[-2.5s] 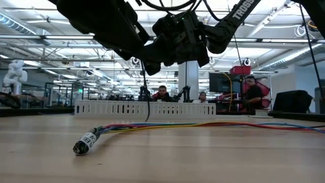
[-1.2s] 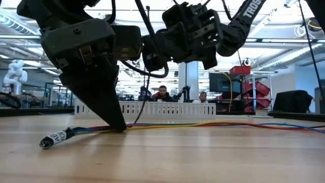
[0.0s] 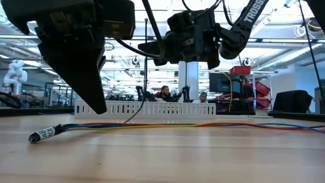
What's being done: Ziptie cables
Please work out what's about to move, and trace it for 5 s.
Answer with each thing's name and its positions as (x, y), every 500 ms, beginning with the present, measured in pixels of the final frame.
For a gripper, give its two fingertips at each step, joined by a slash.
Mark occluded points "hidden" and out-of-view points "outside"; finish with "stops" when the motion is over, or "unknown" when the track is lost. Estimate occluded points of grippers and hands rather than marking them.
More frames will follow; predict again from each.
multicolored cable bundle: (178, 125) (178, 125) (175, 125) (176, 125) (178, 125) (180, 125) (180, 125) (180, 125) (177, 125) (183, 121) (182, 119)
black zip tie: (146, 77) (148, 74) (151, 67) (147, 62) (148, 64) (149, 66) (150, 66) (150, 66) (150, 65) (150, 64) (148, 61)
robot's left gripper: (104, 111)/(104, 111) (111, 107)/(111, 107) (100, 128)/(100, 129) (106, 125)/(107, 126) (106, 125)/(107, 126) (110, 119)/(110, 119) (104, 119)/(109, 119) (93, 139)/(99, 143) (98, 143)/(98, 143) (114, 97)/(114, 97) (116, 93)/(116, 93)
robot's right gripper: (138, 46)/(138, 46) (142, 47)/(142, 47) (148, 36)/(148, 36) (145, 24)/(145, 24) (141, 33)/(141, 33) (141, 37)/(141, 37) (141, 37)/(141, 37) (142, 38)/(142, 38) (142, 36)/(142, 36) (143, 34)/(143, 34) (141, 26)/(141, 26)

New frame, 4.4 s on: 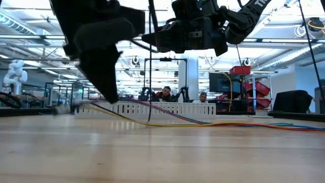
multicolored cable bundle: (184, 121) (182, 119) (183, 118) (184, 114) (184, 114) (185, 117) (186, 120) (193, 122) (204, 123) (208, 123) (208, 123)
black zip tie: (150, 65) (149, 62) (153, 61) (156, 67) (155, 74) (153, 77) (151, 81) (151, 91) (152, 104) (152, 111) (152, 112)
robot's left gripper: (114, 102)/(114, 102) (116, 93)/(116, 93) (115, 92)/(115, 92) (121, 75)/(121, 75) (123, 73)/(123, 73) (123, 73)/(123, 73) (126, 72)/(127, 73) (119, 96)/(123, 98) (132, 80)/(138, 82) (123, 62)/(129, 62) (129, 55)/(136, 54)
robot's right gripper: (142, 37)/(142, 37) (141, 32)/(141, 32) (146, 23)/(146, 23) (148, 34)/(148, 34) (143, 28)/(143, 28) (145, 28)/(145, 28) (141, 48)/(141, 48) (139, 54)/(139, 54) (136, 70)/(136, 70) (135, 77)/(135, 77) (135, 74)/(135, 74)

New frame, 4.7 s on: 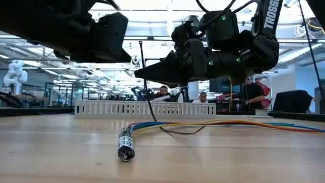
multicolored cable bundle: (208, 123) (208, 123) (208, 123) (208, 123) (210, 123) (212, 123) (213, 123) (214, 124) stops
black zip tie: (152, 112) (152, 112) (152, 112) (152, 112) (155, 111) (159, 109) (164, 111) (169, 115) (174, 118) stops
robot's left gripper: (125, 58)/(131, 58) (146, 55)/(152, 55) (149, 55)/(153, 55) (147, 55)/(151, 55) (142, 58)/(142, 58) (147, 56)/(147, 56) (158, 57)/(158, 57) (160, 59)/(160, 59) (162, 59)/(162, 59) stops
robot's right gripper: (135, 74)/(135, 74) (135, 74)/(135, 74) (135, 74)/(135, 74) (135, 74)/(135, 74) (135, 73)/(135, 73) (145, 87)/(144, 88) (185, 55)/(181, 56) (271, 104)/(254, 99) (279, 134)/(257, 124) (258, 141)/(237, 129) (247, 138)/(241, 134)

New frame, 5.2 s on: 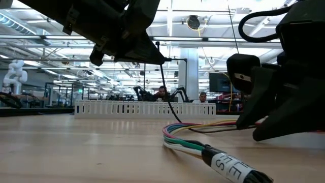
multicolored cable bundle: (216, 125) (216, 125) (216, 125) (216, 125) (216, 124) (214, 124) (213, 123) (211, 123) (208, 123) stops
black zip tie: (176, 117) (176, 117) (176, 117) (176, 117) (176, 115) (174, 105) (173, 96) (171, 91) (169, 88) (167, 86) (167, 86)
robot's left gripper: (164, 59)/(164, 59) (164, 59)/(164, 59) (164, 59)/(164, 59) (164, 59)/(164, 59) (164, 59)/(164, 59) (162, 57)/(162, 57) (163, 58)/(163, 58) (163, 60)/(163, 60) (163, 60)/(163, 60) (162, 60)/(162, 60) (158, 66)/(158, 66)
robot's right gripper: (252, 141)/(238, 132) (249, 136)/(230, 124) (240, 132)/(226, 124) (233, 120)/(219, 112) (222, 126)/(212, 120) (202, 110)/(202, 110) (180, 74)/(180, 74) (173, 70)/(173, 70) (167, 72)/(167, 72) stops

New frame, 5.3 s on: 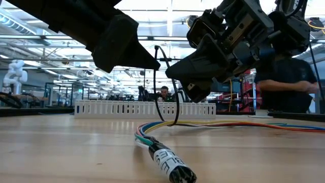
black zip tie: (167, 86) (166, 86) (167, 90) (168, 94) (167, 95) (165, 88) (164, 87) (164, 88) (165, 88) stops
robot's left gripper: (159, 65)/(159, 65) (160, 63)/(160, 63) (160, 65)/(160, 65) (170, 82)/(170, 82) (166, 75)/(166, 75) (166, 69)/(166, 69) stops
robot's right gripper: (166, 73)/(166, 73) (165, 74)/(165, 74) (162, 72)/(162, 72) (157, 67)/(157, 67) (163, 76)/(163, 76) (163, 80)/(163, 80) (160, 77)/(160, 77) (161, 75)/(161, 75) (169, 69)/(162, 82) (178, 73)/(173, 84) (175, 49)/(170, 62)

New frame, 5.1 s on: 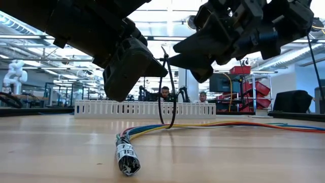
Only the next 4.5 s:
robot's left gripper: (166, 71)/(166, 71) (166, 72)/(166, 72) (166, 72)/(166, 72) (166, 72)/(166, 72) (167, 72)/(167, 72) (165, 92)/(165, 92) (170, 91)/(170, 91) (160, 91)/(166, 95) (149, 70)/(161, 65) (158, 83)/(172, 74)
robot's right gripper: (172, 50)/(168, 61) (167, 42)/(163, 53) (162, 48)/(159, 58) (161, 51)/(159, 55) (158, 48)/(158, 48) (153, 43)/(153, 43) (153, 45)/(153, 45) (153, 50)/(153, 50) (154, 54)/(154, 54) (153, 49)/(153, 49)

